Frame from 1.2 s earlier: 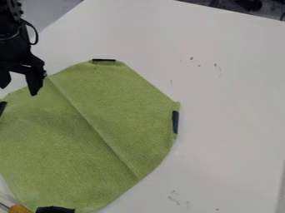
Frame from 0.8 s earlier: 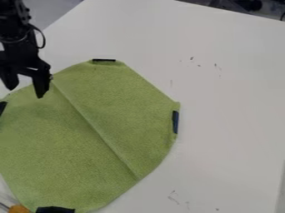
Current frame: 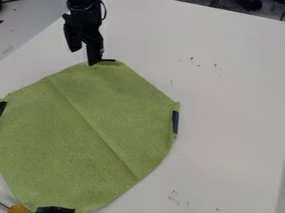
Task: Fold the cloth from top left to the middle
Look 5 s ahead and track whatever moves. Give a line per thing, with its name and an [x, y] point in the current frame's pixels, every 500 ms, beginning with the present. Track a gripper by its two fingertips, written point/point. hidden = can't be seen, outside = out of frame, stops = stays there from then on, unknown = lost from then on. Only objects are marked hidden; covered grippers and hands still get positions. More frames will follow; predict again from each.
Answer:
green cloth: [82, 134] [82, 134] [82, 134] [82, 134] [82, 134] [82, 134] [82, 134] [82, 134] [82, 134] [82, 132] [83, 129]
black robot gripper: [74, 51]/[91, 65] [90, 46]/[103, 60] [93, 48]/[106, 60] [94, 51]/[104, 60] [95, 54]/[102, 60] [96, 56]/[101, 60] [97, 57]/[103, 63] [97, 58]/[106, 66] [97, 59]/[110, 69] [100, 60]/[110, 68] [105, 61]/[109, 64]

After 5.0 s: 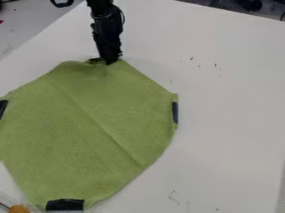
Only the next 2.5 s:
green cloth: [83, 129] [87, 119] [89, 114] [88, 119] [87, 125] [86, 130]
black robot gripper: [105, 61]/[109, 64] [103, 50]/[106, 53] [95, 46]/[98, 49] [87, 64]/[90, 67] [82, 84]/[86, 87] [79, 100]/[83, 104]

